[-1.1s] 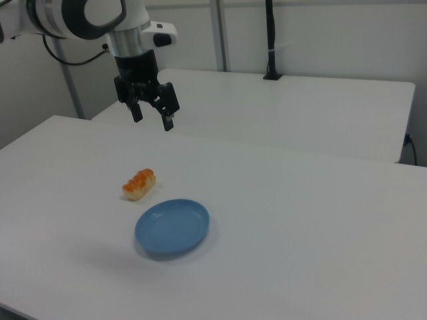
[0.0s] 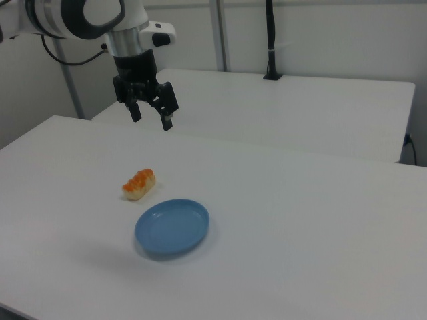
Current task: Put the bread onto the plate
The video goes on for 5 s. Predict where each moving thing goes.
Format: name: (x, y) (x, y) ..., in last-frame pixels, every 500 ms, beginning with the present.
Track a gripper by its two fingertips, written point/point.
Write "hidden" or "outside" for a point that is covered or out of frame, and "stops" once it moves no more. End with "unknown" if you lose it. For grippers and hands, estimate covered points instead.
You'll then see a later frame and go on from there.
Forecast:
orange-topped bread roll: (139, 184) (139, 184) (139, 184) (139, 184) (139, 184) (139, 184) (141, 184) (145, 182) (151, 184) (162, 198) (173, 211)
gripper: (169, 129)/(140, 121) (168, 130)/(139, 123) (157, 139)/(128, 133) (150, 165)/(125, 161) (144, 178)/(121, 173) (147, 187)/(128, 180) (148, 190)/(135, 184) (142, 181)/(140, 179) (159, 191)/(156, 190) (176, 211)/(173, 211) (183, 221)/(177, 220)

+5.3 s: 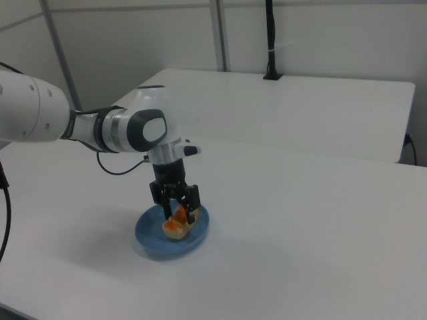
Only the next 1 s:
gripper: (192, 223)/(172, 219) (179, 181)/(158, 175) (167, 137)/(147, 120)

